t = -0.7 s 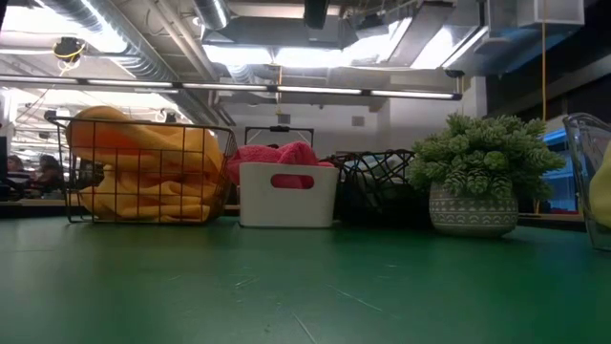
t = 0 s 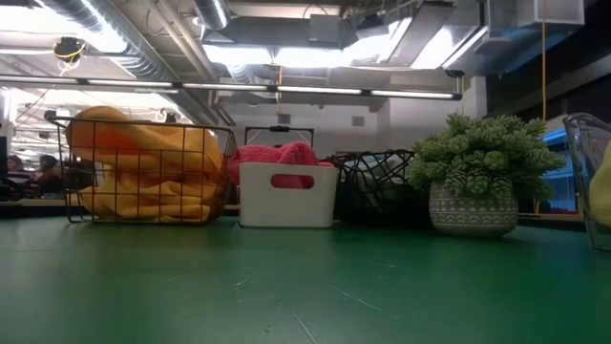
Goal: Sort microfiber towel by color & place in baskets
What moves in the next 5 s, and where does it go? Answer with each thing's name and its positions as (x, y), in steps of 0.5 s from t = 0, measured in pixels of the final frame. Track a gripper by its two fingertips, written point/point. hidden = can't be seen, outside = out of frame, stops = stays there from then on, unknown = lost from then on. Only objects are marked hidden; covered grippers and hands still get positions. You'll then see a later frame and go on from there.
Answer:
robot's left gripper: outside outside outside (153, 19)/(151, 10) (145, 39)/(142, 32) (145, 37)/(142, 29) (140, 27)/(134, 18) (150, 38)/(145, 32) (149, 78)/(142, 73) stops
robot's right gripper: outside outside outside outside/(458, 14) (478, 31)/(466, 49) (474, 73)/(462, 89) (470, 110)/(459, 124) (470, 115)/(459, 128) (471, 133)/(462, 145) (471, 134)/(462, 146) (482, 111)/(468, 125)

